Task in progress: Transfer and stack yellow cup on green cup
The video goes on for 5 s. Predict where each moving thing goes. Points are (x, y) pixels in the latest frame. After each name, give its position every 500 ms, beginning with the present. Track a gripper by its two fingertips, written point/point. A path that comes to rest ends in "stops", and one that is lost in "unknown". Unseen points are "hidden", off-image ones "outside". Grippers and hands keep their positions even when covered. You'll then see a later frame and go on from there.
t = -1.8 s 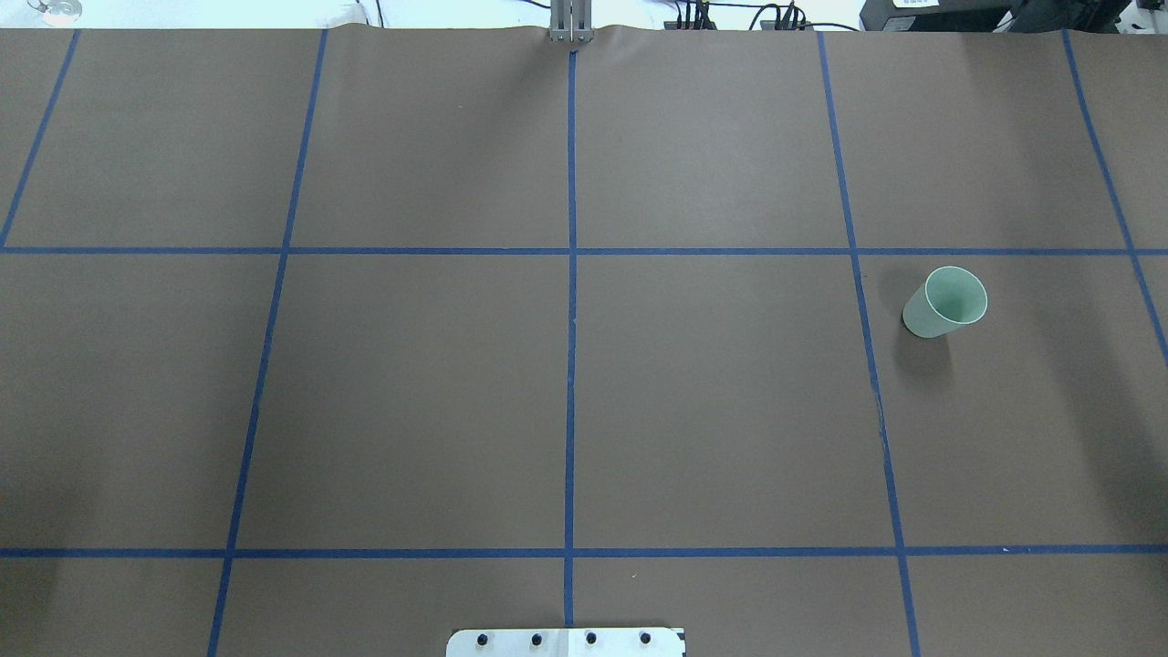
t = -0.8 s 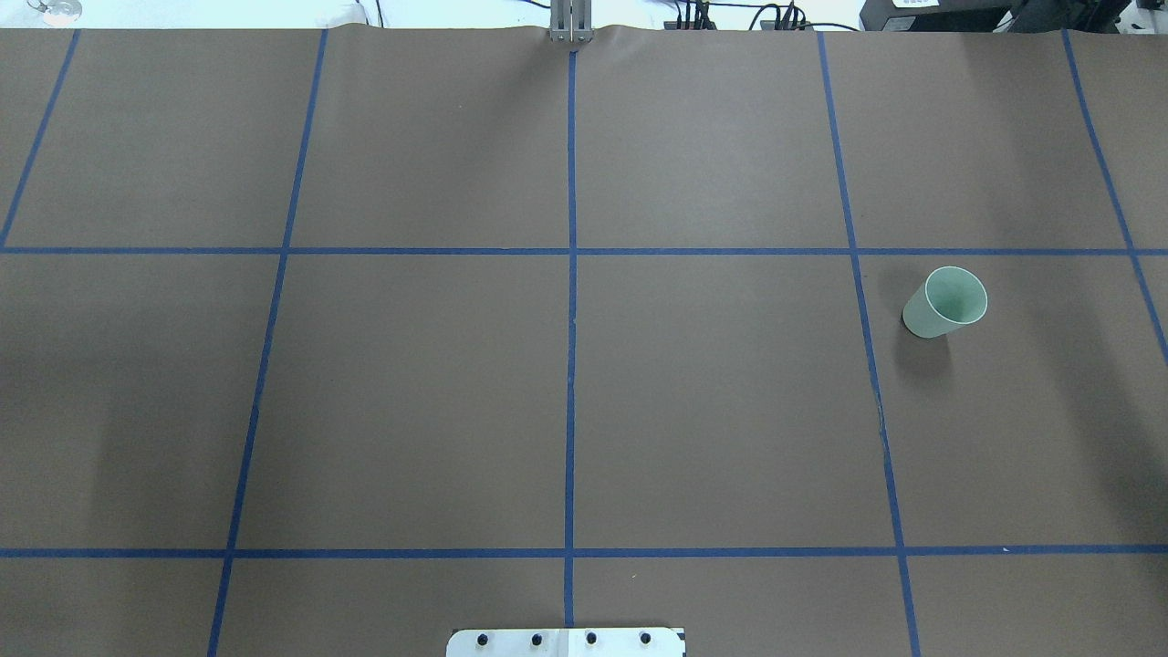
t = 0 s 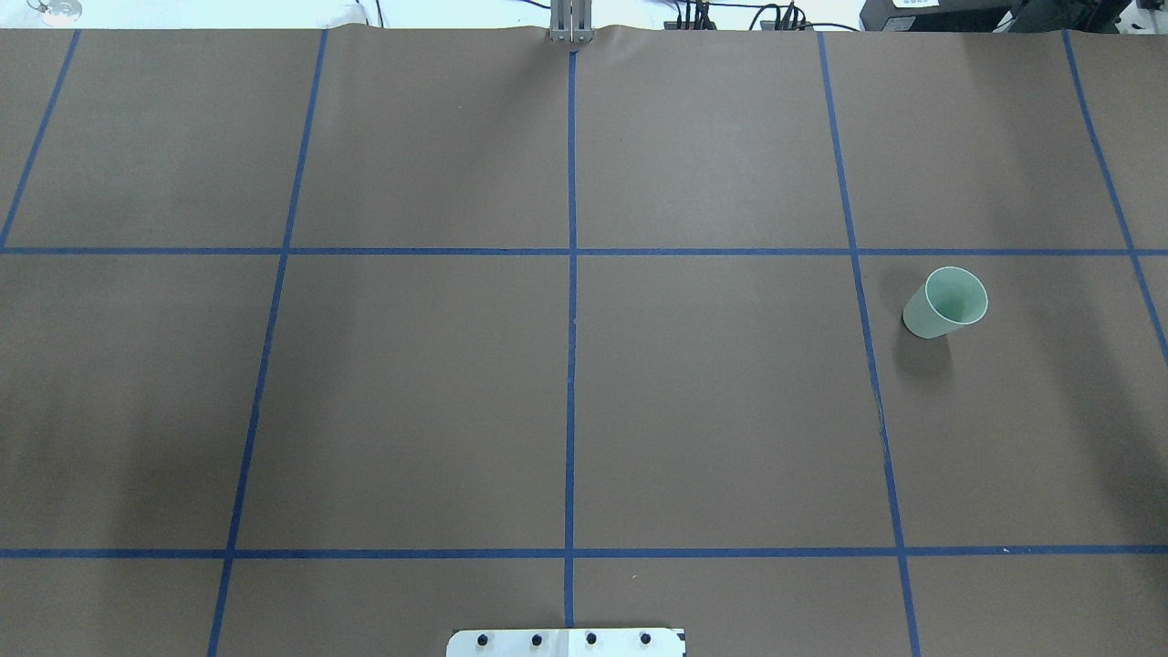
yellow cup: hidden hidden (146, 86) (266, 58) (370, 70) (440, 108) (495, 157) (509, 235) (534, 273) (560, 307) (580, 321)
robot's left gripper: outside outside (82, 88)/(130, 67) (243, 45)/(291, 35) (357, 47)/(403, 51) (446, 91)/(484, 113) (489, 136)/(524, 164) (503, 209)/(534, 239) (529, 251)/(558, 284) (557, 282)/(586, 316) (578, 296)/(608, 333)
robot's right gripper: outside outside outside outside outside (1122, 149)/outside (905, 146)/(969, 161) (760, 188)/(824, 203) (702, 215)/(766, 228) (629, 246)/(698, 256) (618, 243)/(687, 256)

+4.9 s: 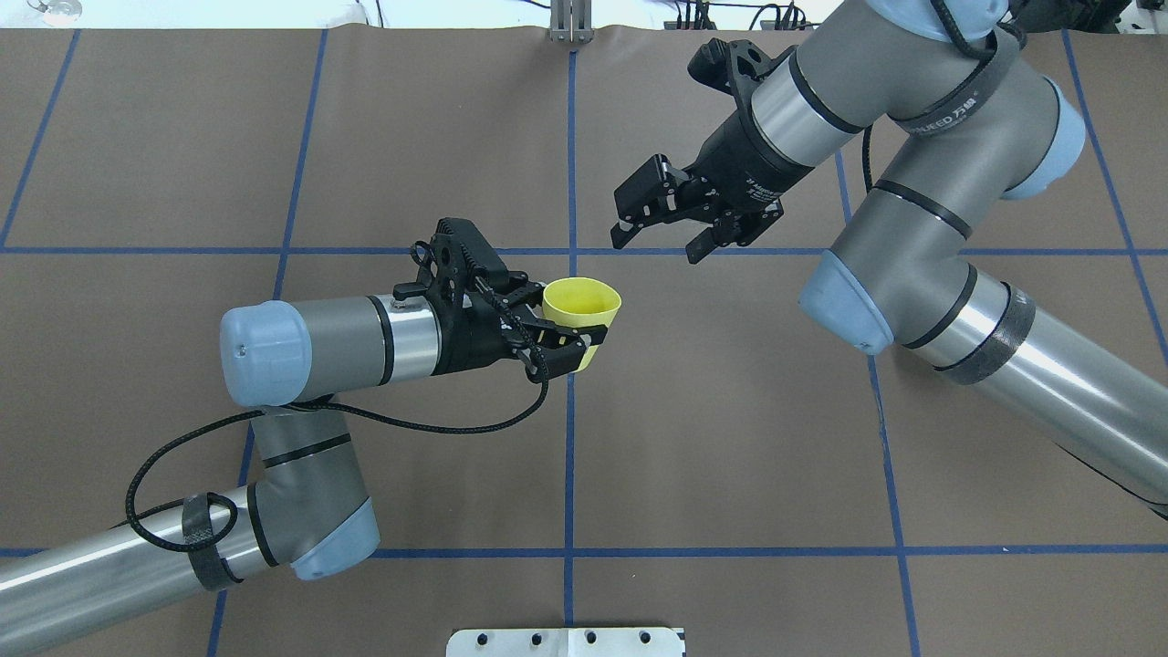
robot's left gripper: (576, 295)/(606, 332) (582, 296)/(612, 333) (587, 304)/(617, 341) (589, 305)/(619, 342) (589, 305)/(620, 343) (594, 303)/(624, 341) (592, 304)/(623, 341) (591, 303)/(622, 341) (592, 303)/(622, 341) (592, 302)/(623, 340) (595, 285)/(638, 335)
robot's right gripper: (617, 243)/(687, 256) (615, 250)/(679, 261) (602, 272)/(663, 280) (600, 285)/(659, 292) (599, 297)/(653, 302) (597, 306)/(648, 310) (601, 310)/(645, 313) (613, 313)/(634, 315) stops

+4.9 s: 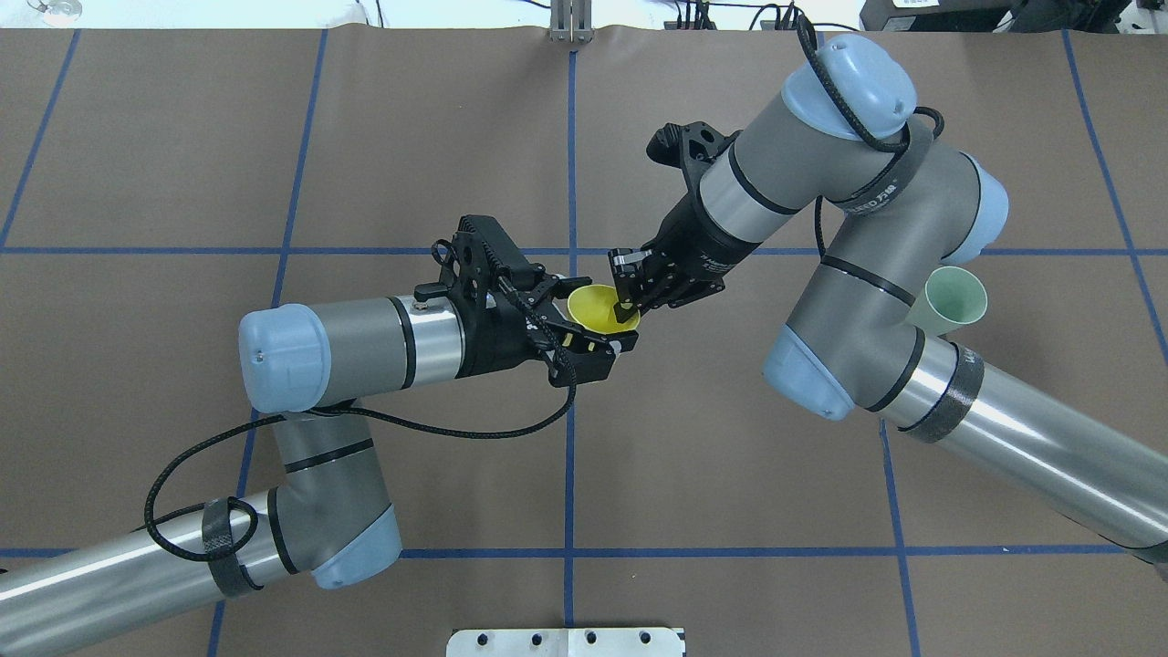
yellow cup: (600, 323) (599, 318) (620, 310) (665, 265) (730, 201) (810, 173) (888, 181) (960, 215) (972, 246) (976, 264) (976, 271)
robot's left gripper: (599, 291)/(635, 335) (591, 280)/(636, 333) (588, 276)/(633, 329) (582, 270)/(628, 322) (496, 233)/(543, 276) (391, 167)/(444, 201) (280, 112)/(338, 140) (206, 118)/(267, 146) (176, 120)/(238, 147) stops
robot's right gripper: (620, 315)/(626, 316) (622, 314)/(626, 314) (644, 303)/(648, 304) (691, 262)/(694, 263) (756, 188)/(760, 188) (836, 149)/(839, 150) (911, 163)/(914, 163) (988, 203)/(992, 203) (1002, 231)/(1005, 231) (1002, 253)/(1005, 252) (999, 260)/(1002, 260)

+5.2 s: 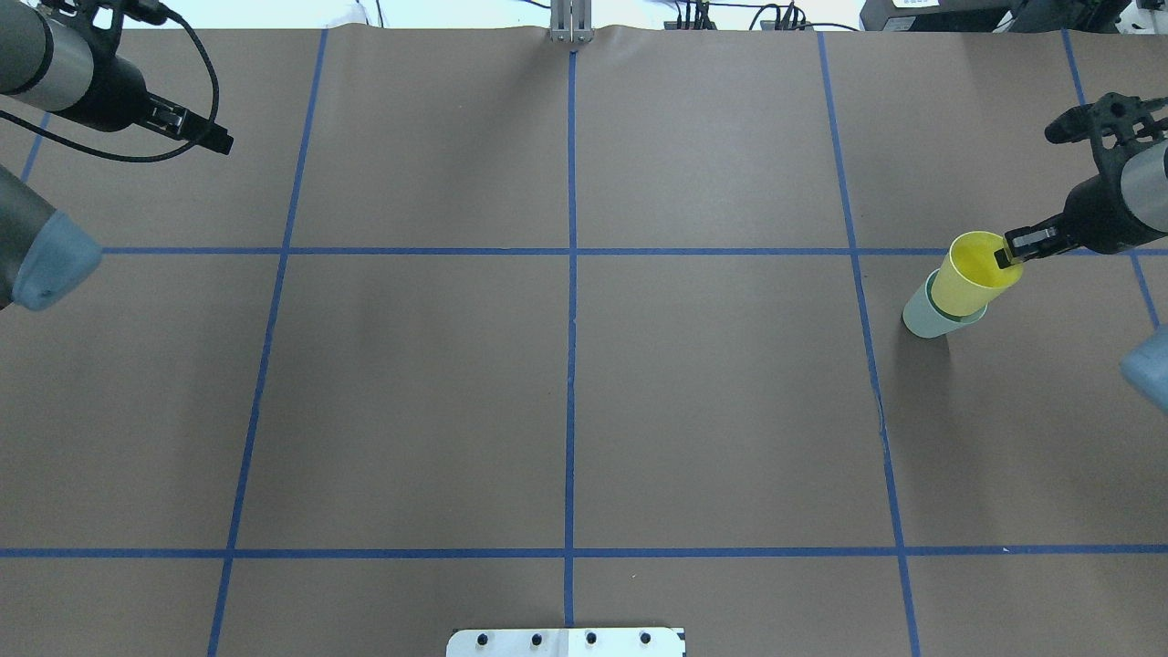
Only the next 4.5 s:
yellow cup: (976, 272) (990, 267) (983, 264) (978, 271) (973, 279) (966, 284) (958, 290) stops
robot's left gripper: (167, 121)/(230, 147) (168, 122)/(231, 148) (167, 122)/(230, 148) (166, 122)/(230, 147) (166, 122)/(229, 148) (163, 119)/(226, 144) (87, 94)/(153, 123) outside outside outside
robot's right gripper: (1001, 259)/(1005, 258) (1016, 253)/(1019, 252) (1008, 249)/(1011, 249) (1006, 256)/(1009, 255) (999, 263)/(1002, 262) (976, 268)/(1019, 256) (988, 250)/(1054, 234) (1016, 232)/(1085, 218) (1064, 215)/(1136, 208) outside

